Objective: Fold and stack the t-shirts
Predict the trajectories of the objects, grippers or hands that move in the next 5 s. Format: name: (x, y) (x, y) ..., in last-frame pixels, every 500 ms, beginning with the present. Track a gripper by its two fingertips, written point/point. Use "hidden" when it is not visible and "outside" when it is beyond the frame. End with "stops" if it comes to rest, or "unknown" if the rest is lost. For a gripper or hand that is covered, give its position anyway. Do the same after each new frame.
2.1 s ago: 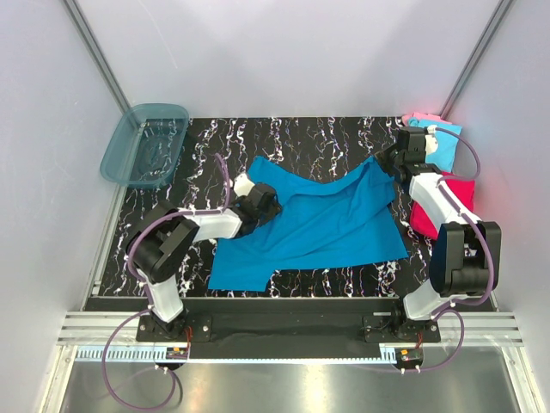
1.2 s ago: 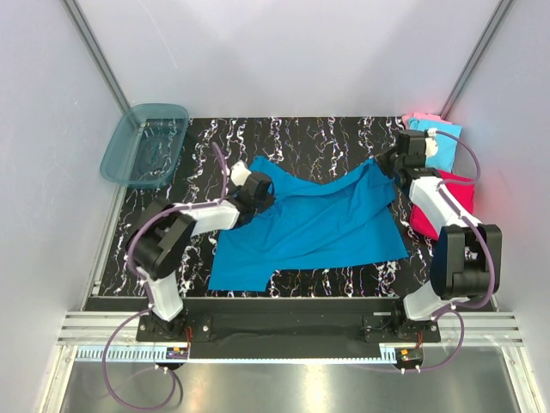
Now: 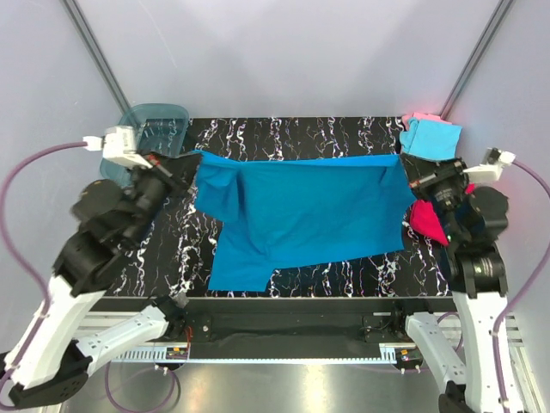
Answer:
blue t-shirt: (297, 213) (278, 235) (211, 277) (222, 266) (293, 240) (317, 236) (307, 247) (293, 237) (277, 223) (260, 210) (252, 205)
robot's left gripper: (199, 154)/(199, 154) (181, 170)/(181, 170) (194, 194)/(194, 194) (235, 160)/(235, 160) (349, 146)/(349, 146) (274, 158)/(274, 158) (260, 179)/(260, 179) (218, 158)/(218, 158) (210, 137)/(210, 137) (214, 149)/(214, 149) (208, 155)/(208, 155)
robot's right gripper: (404, 152)/(404, 152) (452, 155)/(452, 155) (400, 172)/(400, 172) (367, 207)/(367, 207) (367, 203)/(367, 203) (361, 200)/(364, 202) (344, 228)/(351, 234) (339, 252)/(346, 258) (335, 255)/(343, 261) (289, 258)/(297, 261) (258, 250)/(267, 252)

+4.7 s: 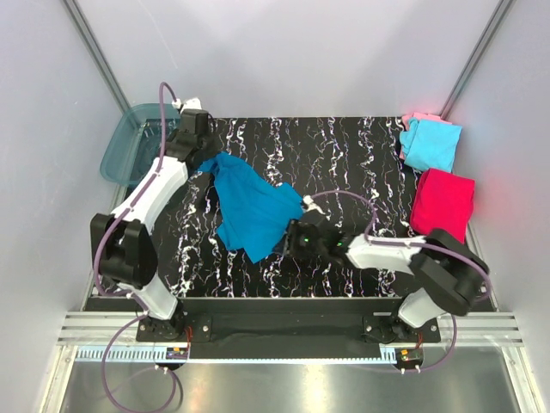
blue t-shirt: (253, 205) (252, 205) (251, 205) (251, 205) (251, 205) (246, 210) (267, 221) (322, 204) (306, 209) (293, 212) (287, 218)
robot's left gripper: (211, 149)/(211, 149) (206, 156)/(206, 156) (204, 159)/(204, 159) (201, 158)/(201, 158) (200, 158)/(200, 158) (196, 155)/(196, 155) (164, 160)/(164, 160) (159, 179)/(159, 179) (128, 182)/(128, 182) (144, 135)/(144, 135) (129, 161)/(129, 161)
robot's right gripper: (273, 248)/(282, 251) (256, 252)/(265, 254) (242, 252)/(253, 255) (248, 242)/(258, 245) (262, 242)/(262, 242) (298, 195)/(298, 195) (357, 172)/(357, 172) (459, 126)/(459, 126) (411, 162)/(411, 162) (442, 147)/(442, 147) (444, 139)/(444, 139)

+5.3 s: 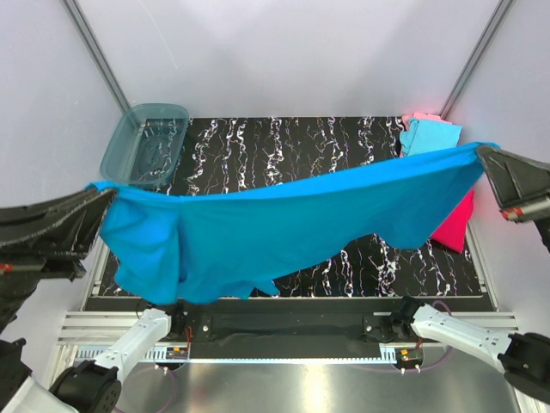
blue t-shirt: (277, 227) (280, 254) (291, 234) (299, 216) (306, 200) stops
robot's left gripper: (107, 181)/(107, 181) (168, 159)/(168, 159) (215, 132)/(215, 132) (227, 124)/(227, 124) (237, 118)/(237, 118) (223, 111)/(246, 108) (201, 111)/(228, 103) (232, 227)/(255, 222) (219, 241)/(239, 232) (223, 255)/(243, 245) (230, 249)/(249, 239)
robot's right gripper: (476, 138)/(476, 138) (421, 172)/(421, 172) (367, 168)/(367, 168) (373, 150)/(373, 150) (389, 122)/(389, 122) (368, 118)/(377, 129) (373, 79)/(386, 91) (375, 195)/(387, 209) (389, 209)/(399, 228) (386, 216)/(392, 236) (392, 212)/(397, 232)

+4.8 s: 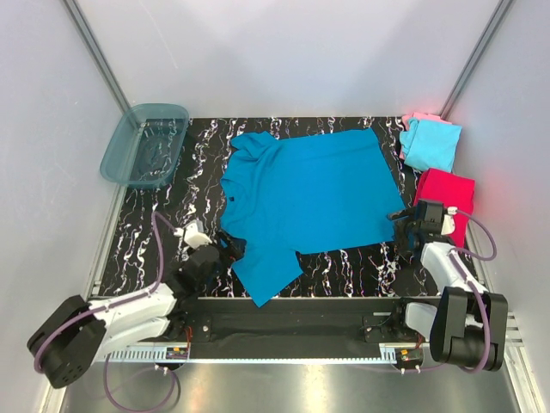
blue t-shirt: (307, 200) (304, 201) (301, 202) (298, 206) (297, 206) (297, 206) (297, 206) (297, 206) (297, 209) (296, 213) (294, 213)
robot's left gripper: (227, 252)/(246, 241) (239, 248)/(239, 248) (228, 231)/(228, 231) (222, 253)/(222, 253) (211, 263)/(229, 251) (210, 247)/(229, 235) (203, 238)/(223, 224) (198, 234)/(217, 220) (198, 228)/(217, 213) stops
robot's right gripper: (389, 215)/(395, 235) (393, 212)/(398, 232) (397, 215)/(402, 235) (401, 211)/(405, 231) (395, 219)/(400, 239) (394, 229)/(399, 250) (392, 236)/(399, 256) (396, 241)/(396, 241) (400, 243)/(400, 243) (393, 257)/(393, 257) (381, 262)/(381, 262)

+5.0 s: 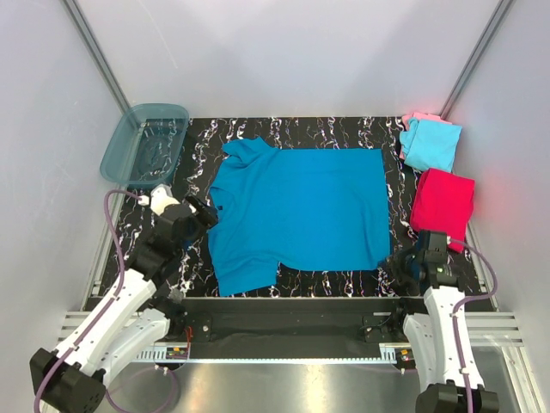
robot's left gripper: (196, 224)/(215, 210) (192, 223)/(212, 210) (185, 215)/(206, 202) (196, 208)/(217, 195) (221, 154)/(239, 143) (210, 140)/(225, 134) (225, 155)/(238, 148) (229, 147)/(240, 140) (231, 143)/(231, 143) (226, 145)/(239, 135) (230, 144)/(242, 134)
robot's right gripper: (379, 263)/(379, 263) (404, 247)/(404, 247) (403, 248)/(409, 261) (399, 220)/(407, 240) (370, 212)/(380, 225) (357, 222)/(367, 233) (356, 223)/(366, 234) (354, 225)/(363, 235) stops

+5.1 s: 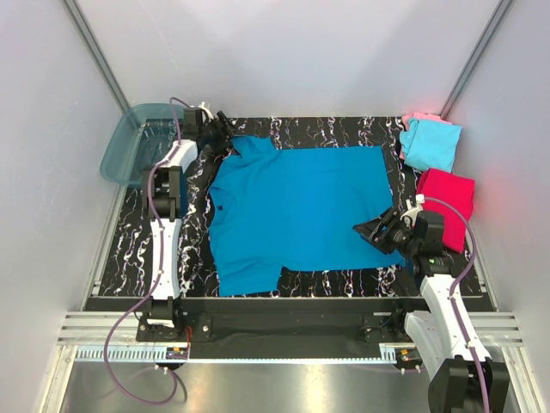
robot's left gripper: (234, 143)/(245, 134) (249, 146)/(249, 146) (230, 131)/(230, 131) (226, 138)/(237, 131) (233, 150)/(243, 143) (239, 143)/(247, 135) (245, 145)/(245, 145) (242, 151)/(242, 151) (226, 141)/(228, 138) (231, 157)/(236, 151) (239, 161)/(244, 157)

